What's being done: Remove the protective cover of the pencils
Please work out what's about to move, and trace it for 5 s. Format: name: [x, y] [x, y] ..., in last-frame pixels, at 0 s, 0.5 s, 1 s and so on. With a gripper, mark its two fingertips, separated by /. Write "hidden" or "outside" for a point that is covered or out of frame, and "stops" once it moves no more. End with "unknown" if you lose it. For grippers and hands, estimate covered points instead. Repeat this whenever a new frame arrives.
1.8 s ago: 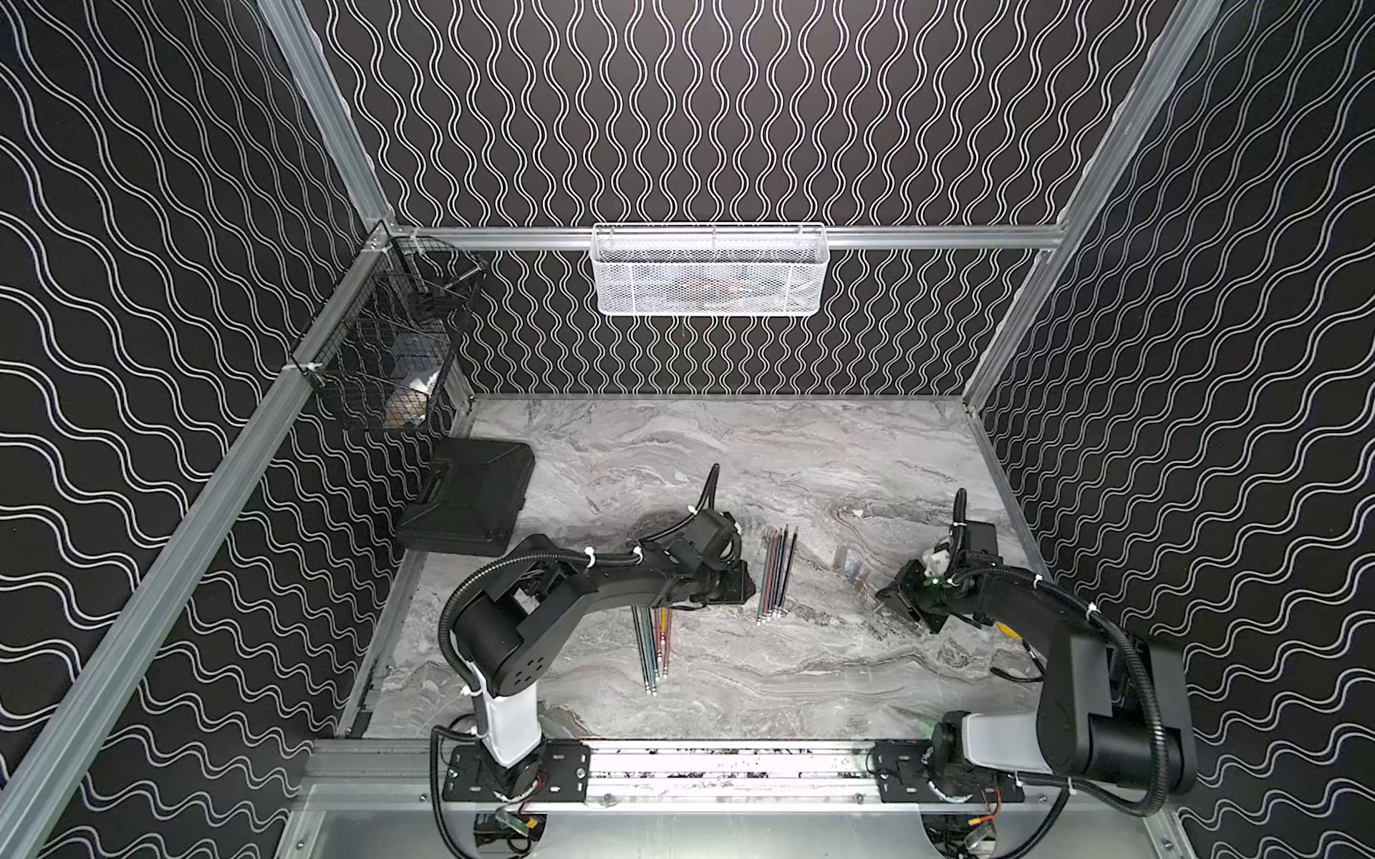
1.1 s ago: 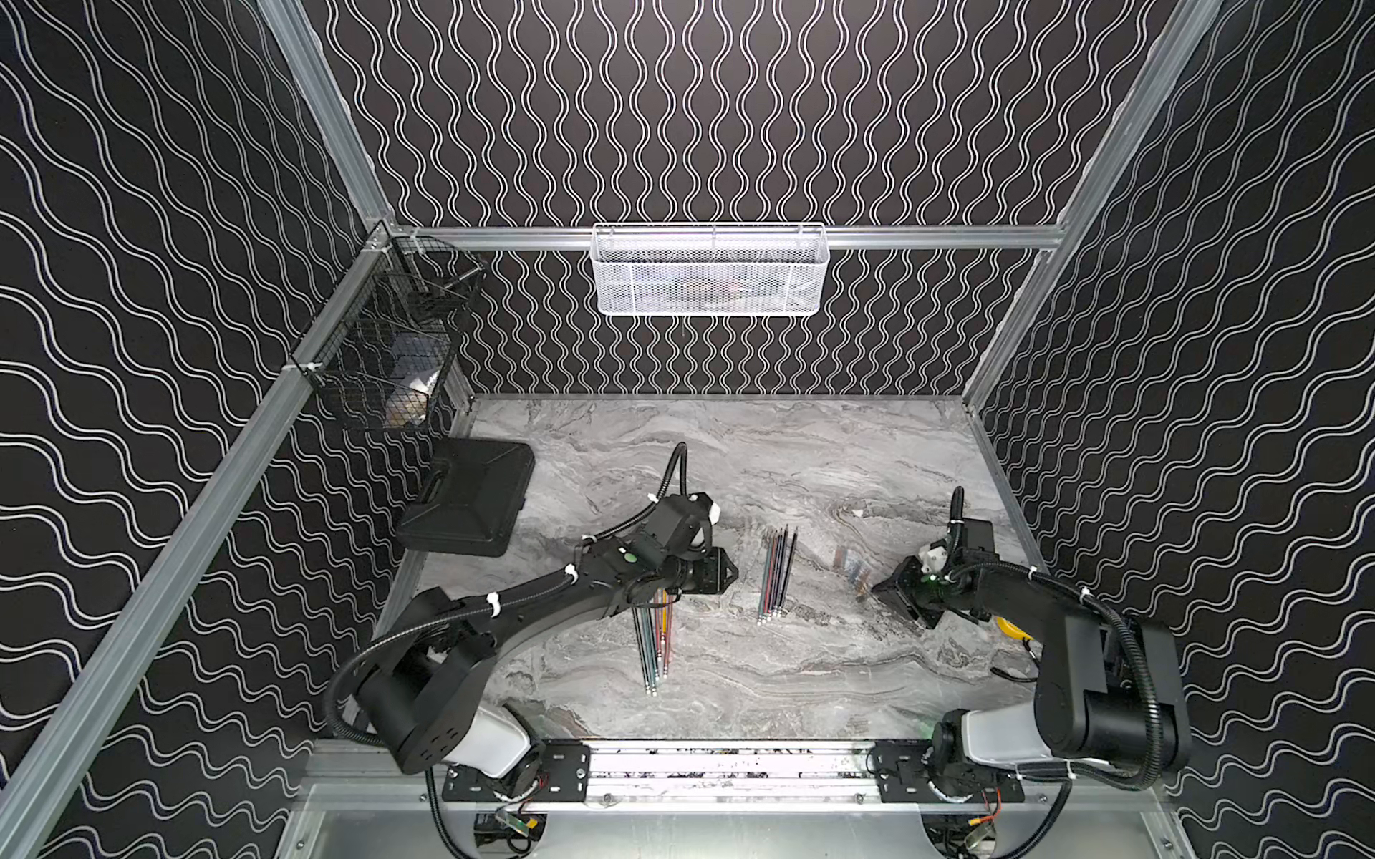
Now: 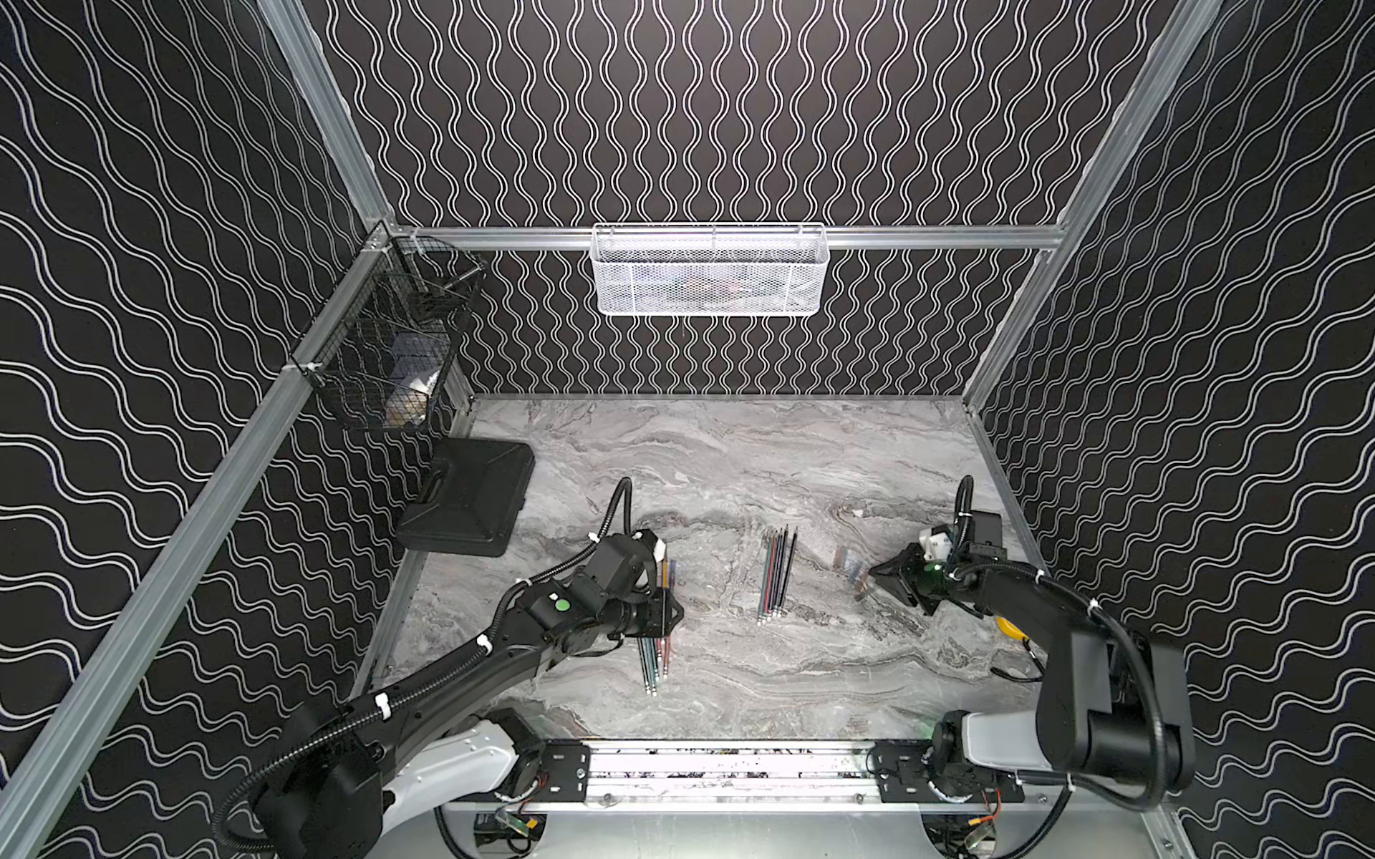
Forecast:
red pencil: [668, 621] [668, 621] [668, 621] [668, 621] [672, 618] [694, 614] [696, 618] [679, 624] [667, 624] [662, 608] [658, 598]
clear cap of red pencil: [673, 567] [673, 567] [673, 567] hidden hidden hidden [696, 552] [690, 552] [685, 549] [683, 535] [684, 527]
robot's left gripper: [670, 613]/[683, 613] [656, 631]/[669, 630] [644, 593]/[657, 594] [610, 608]/[624, 614] [612, 618]/[626, 626] [615, 618]/[628, 626] [650, 629]/[663, 637] [655, 628]/[670, 637] stops
robot's right gripper: [871, 572]/[876, 580] [859, 578]/[864, 585] [729, 613]/[738, 615] [666, 590]/[677, 593] [675, 592]/[683, 594] [697, 592]/[698, 592] [719, 586]/[719, 586] [672, 586]/[673, 586] [678, 579]/[678, 579] [669, 562]/[669, 562] [673, 557]/[682, 560]

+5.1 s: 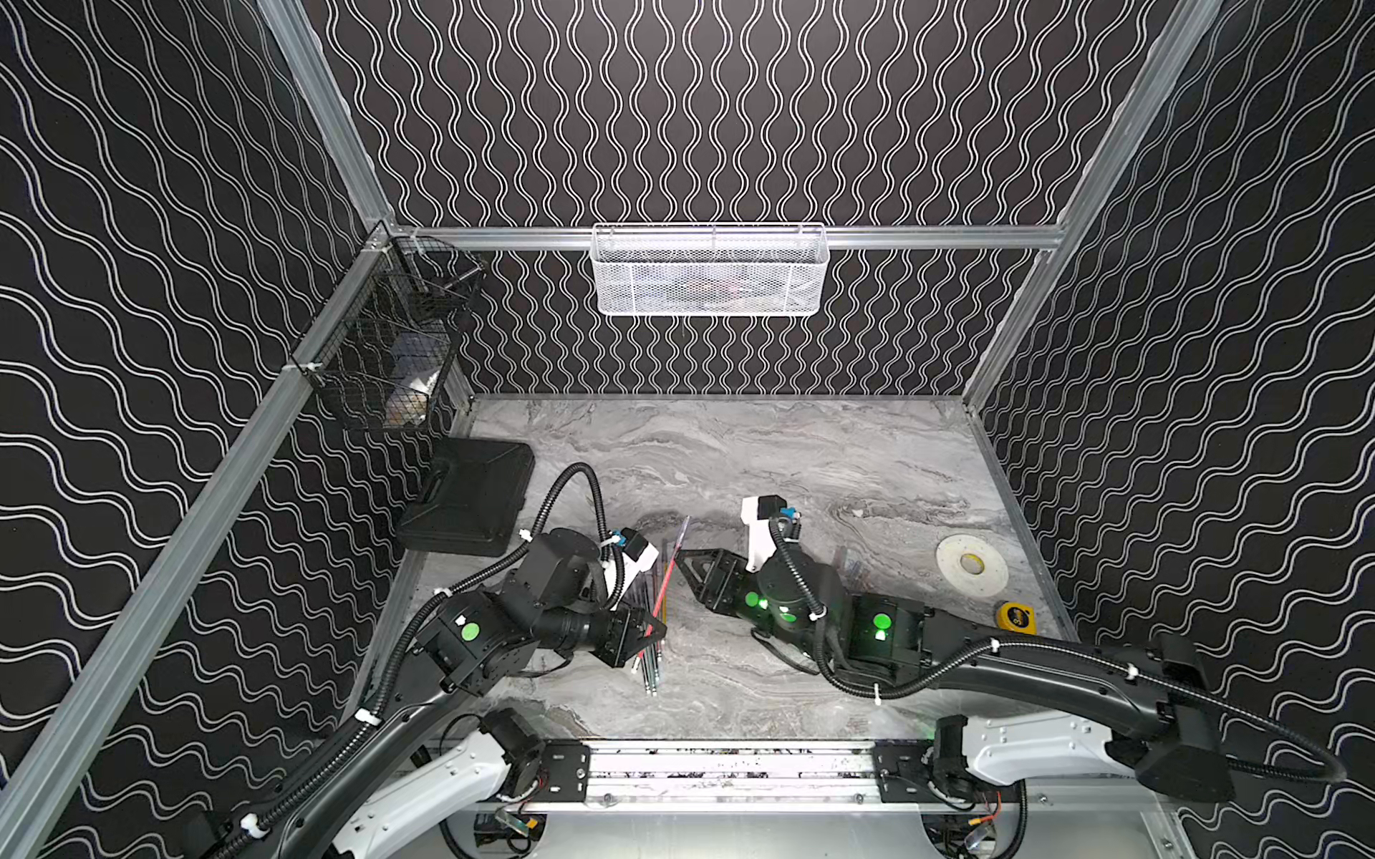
red pencil: [657, 597] [674, 612] [685, 631] stops
clear cap of red pencil: [685, 526] [703, 546] [723, 566] [728, 576] [728, 576] [726, 576] hidden hidden hidden hidden hidden
robot's left gripper: [662, 629]/[665, 631] [677, 644]/[680, 646] [685, 668]/[688, 670] stops
robot's right gripper: [679, 556]/[693, 561] [776, 603]/[792, 606] [748, 615]/[764, 615] [721, 591]/[737, 591] [727, 569]/[740, 573] [718, 580]/[729, 584] [722, 576]/[732, 580] [712, 574]/[714, 575] [762, 543]/[764, 544] [862, 548]/[864, 550] [881, 609]/[883, 612]

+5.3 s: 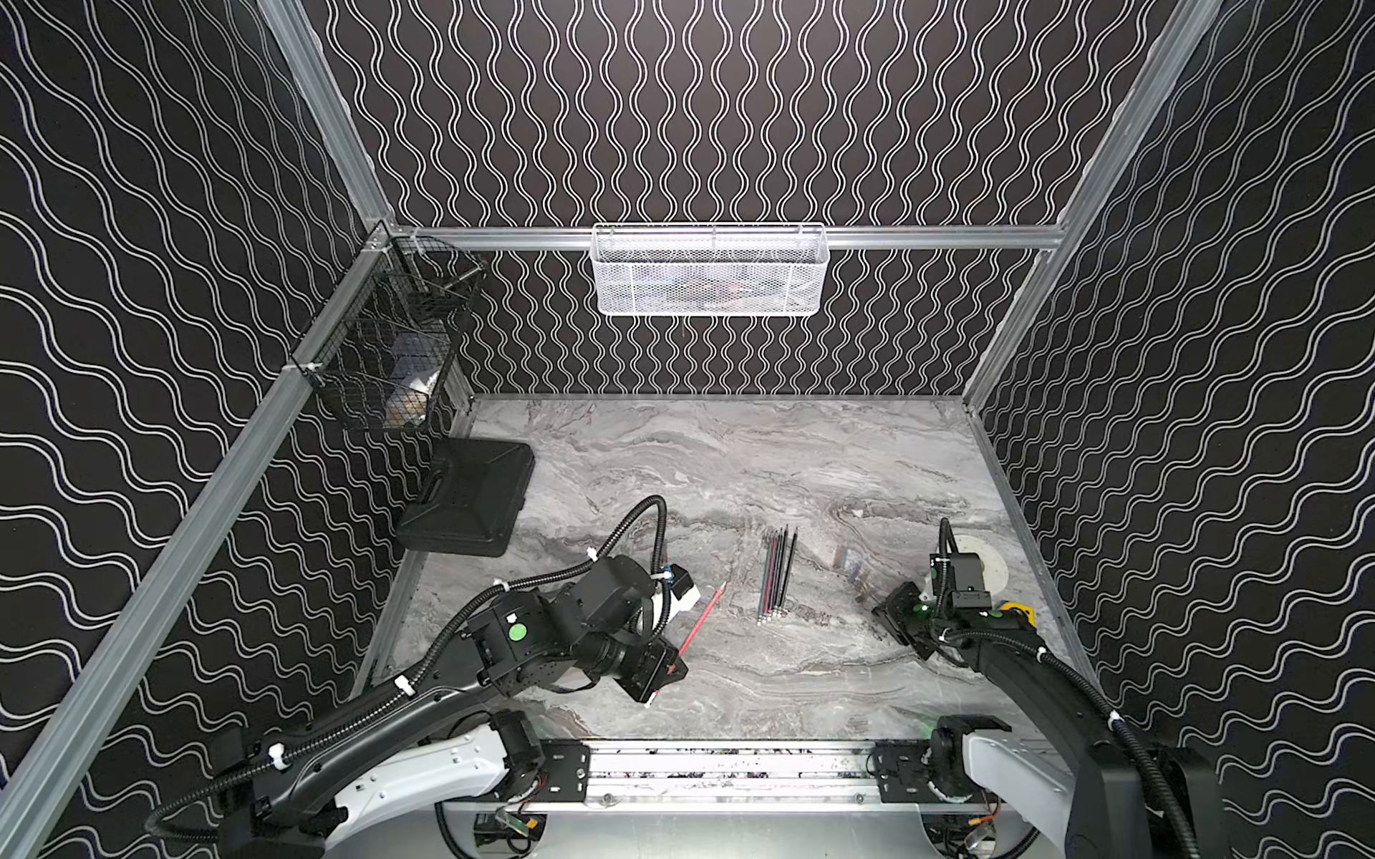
red pencil: [687, 638] [687, 638] [687, 638] [710, 629] [732, 620] [744, 594] [749, 582] stops
robot's left gripper: [683, 671]/[685, 673] [683, 672]/[685, 675] [683, 673]/[686, 675] [683, 671]/[686, 673] [727, 647]/[729, 648] [748, 610]/[751, 611] [748, 599]/[751, 599] [749, 594]/[755, 595] [749, 587]/[758, 588] [713, 584]/[722, 584] [660, 580]/[669, 581]
robot's right gripper: [876, 614]/[878, 616] [873, 608]/[877, 614] [870, 599]/[876, 610] [875, 579]/[881, 589] [871, 564]/[878, 571] [891, 567]/[900, 574] [893, 569]/[903, 577] [892, 569]/[902, 577] [891, 569]/[902, 577] [891, 569]/[902, 577] [870, 582]/[879, 591]

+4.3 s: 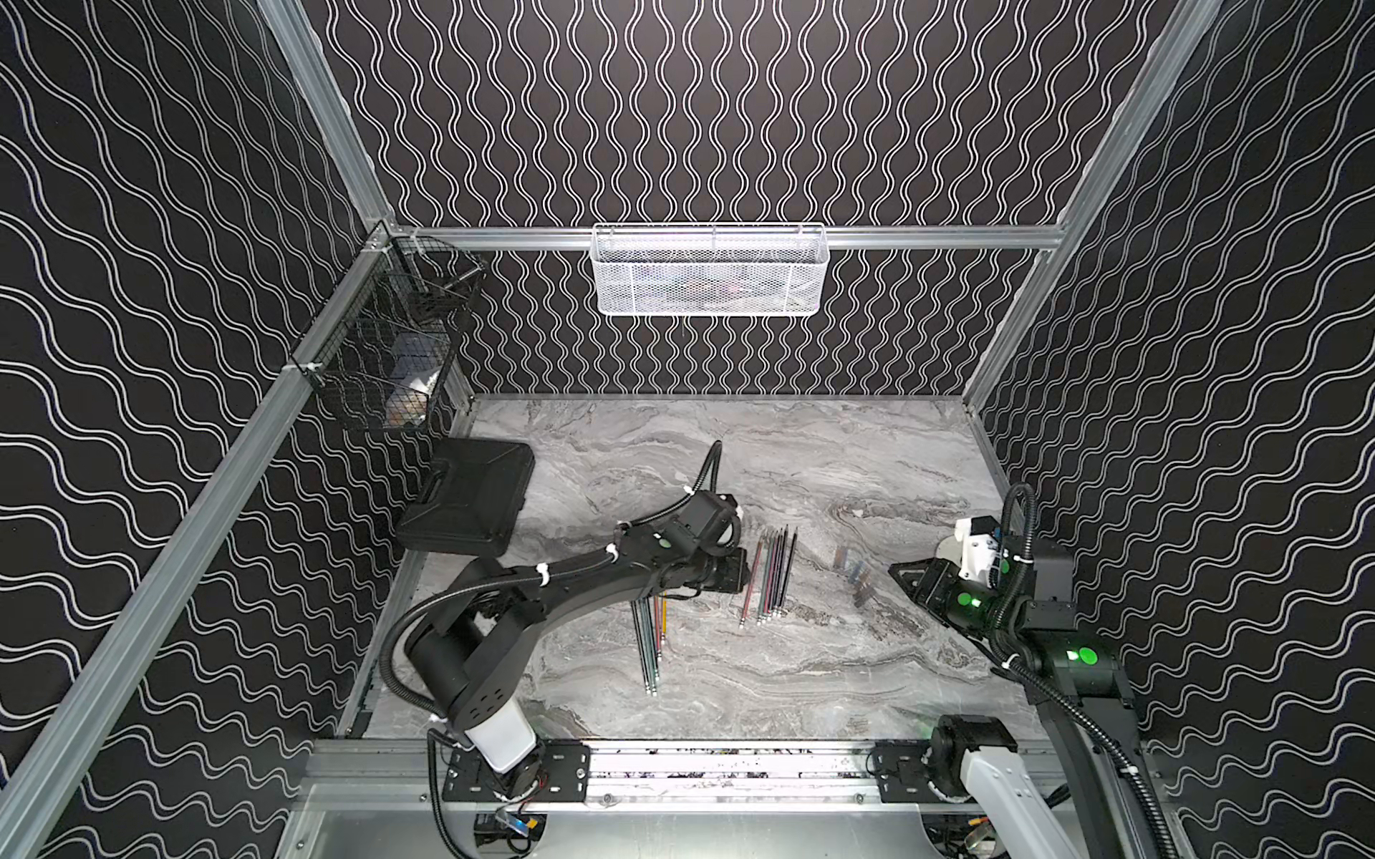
yellow pencil: [664, 599] [664, 599] [664, 599] [664, 599] [667, 598] [674, 598] [684, 600] [700, 601] [712, 594] [753, 605] [761, 620]
clear cap of yellow pencil: hidden hidden hidden [664, 550] [664, 550] hidden hidden hidden hidden [771, 545] [768, 554]
robot's left gripper: [740, 575]/[749, 576] [674, 592]/[683, 593] [632, 584]/[640, 587] [606, 599]/[616, 604] [605, 603]/[616, 609] [605, 604]/[616, 610] [607, 603]/[618, 608] [608, 602]/[619, 607] [610, 600]/[622, 606] [648, 618]/[660, 622] [708, 640]/[719, 642]
robot's right gripper: [891, 569]/[902, 577] [884, 570]/[894, 579] [810, 601]/[821, 608] [691, 561]/[705, 565] [663, 568]/[676, 570] [668, 569]/[681, 571] [693, 573]/[704, 574] [703, 576]/[708, 577] [713, 564]/[714, 565] [759, 576]/[759, 576] [766, 591]/[767, 591]

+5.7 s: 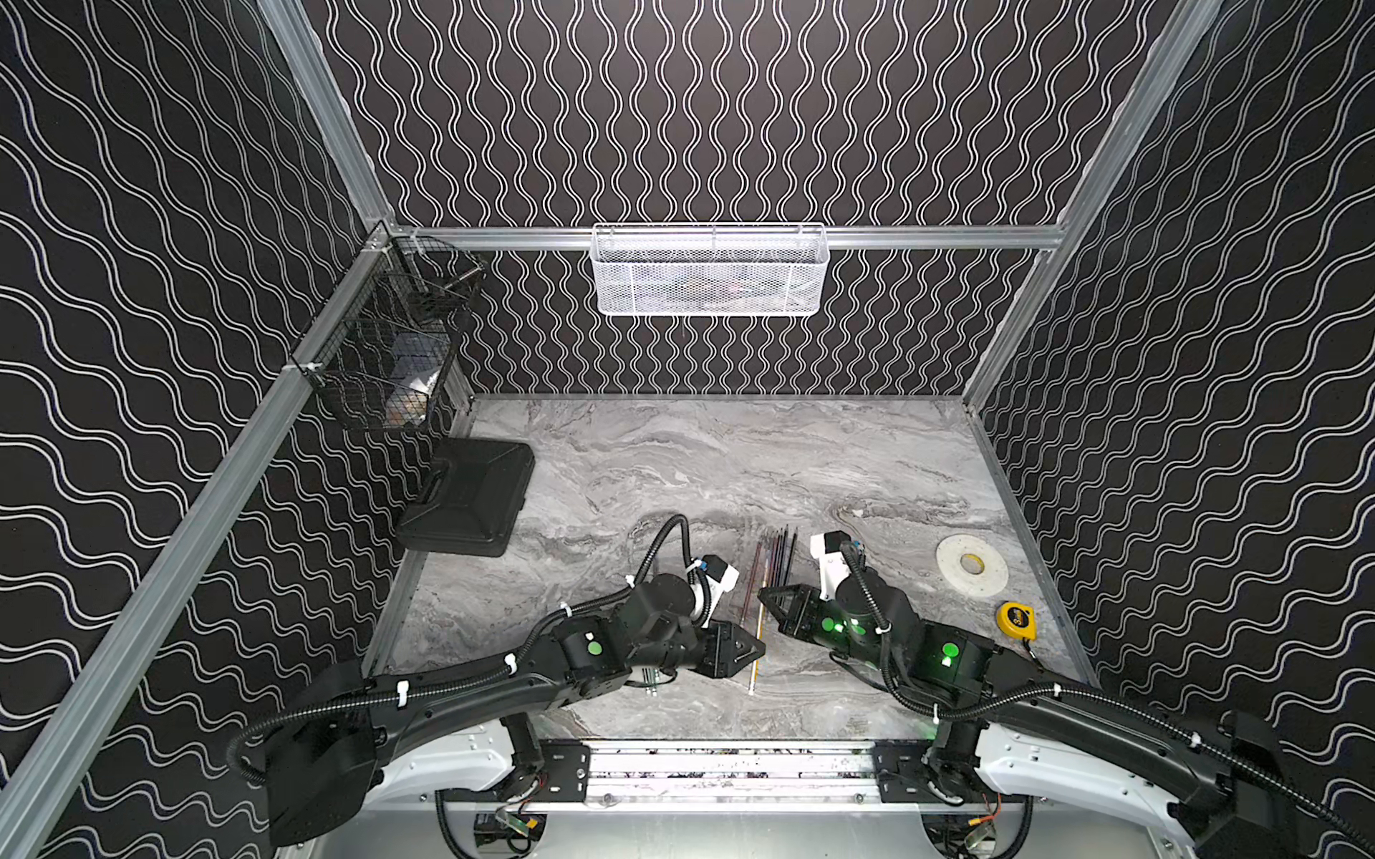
yellow pencil: [761, 627] [773, 623] [780, 622] [779, 621] [762, 615] [723, 622] [704, 633] [704, 637] [707, 637] [712, 635] [721, 626]
clear cap of yellow pencil: [769, 558] [791, 557] [801, 557] [801, 557] [788, 551] [760, 560] [748, 573] [749, 577] [753, 577] [760, 574] [768, 566]
robot's left gripper: [752, 646]/[765, 650] [768, 652]/[780, 655] [773, 651]/[785, 655] [785, 655]/[786, 656] [765, 647]/[768, 648] [695, 661]/[697, 664] [690, 668]/[692, 671] [690, 670]/[693, 672] [692, 671]/[694, 673] [701, 665]/[704, 667] [711, 653]/[714, 655]
robot's right gripper: [762, 594]/[763, 594] [781, 590]/[782, 590] [790, 585]/[791, 585] [792, 583]/[792, 584] [807, 578]/[823, 587] [790, 586]/[806, 593] [740, 597]/[751, 600] [739, 593]/[749, 595] [738, 580]/[743, 582] [752, 572]/[754, 573] [766, 559]/[767, 560]

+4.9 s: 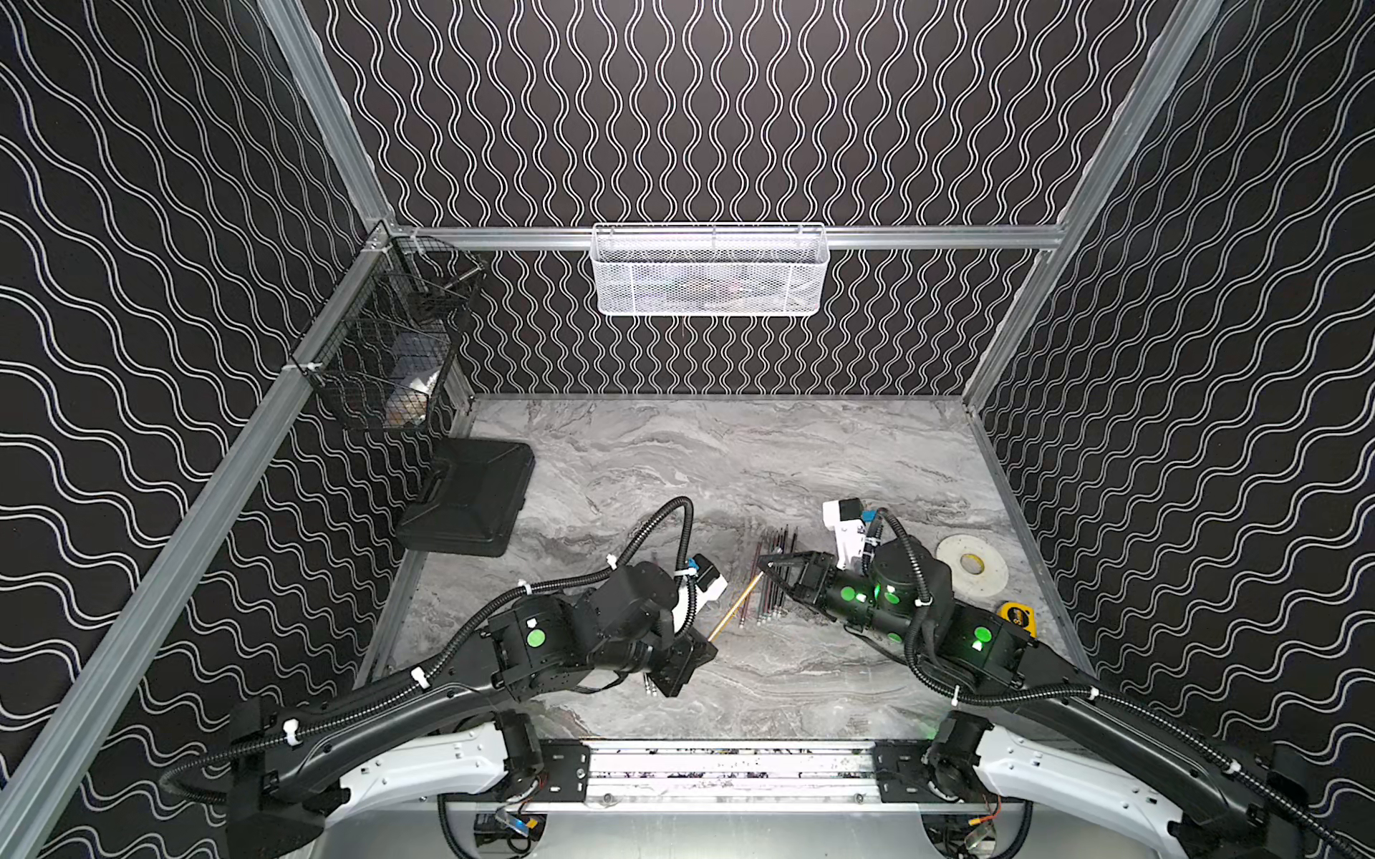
yellow pencil: [720, 627] [727, 622] [720, 634] [715, 641] [720, 626] [728, 599] [731, 590] [737, 590] stops
clear cap of yellow pencil: [767, 567] [778, 563] [799, 538] [832, 545] [858, 580] [873, 616] [870, 611] stops
robot's left gripper: [711, 654]/[713, 656] [716, 648]/[719, 651] [699, 670]/[701, 673] [695, 672]/[697, 675] [723, 646]/[726, 647] [728, 620]/[731, 621] [727, 619]/[729, 619] [732, 617]/[734, 617] [732, 616]/[741, 616] [735, 611]/[743, 611] [710, 601]/[719, 601]
robot's right gripper: [765, 559]/[766, 560] [775, 557]/[777, 558] [806, 530]/[807, 532] [831, 535]/[833, 537] [879, 600]/[881, 603] [881, 623]/[883, 625] [877, 612]/[879, 614] stops

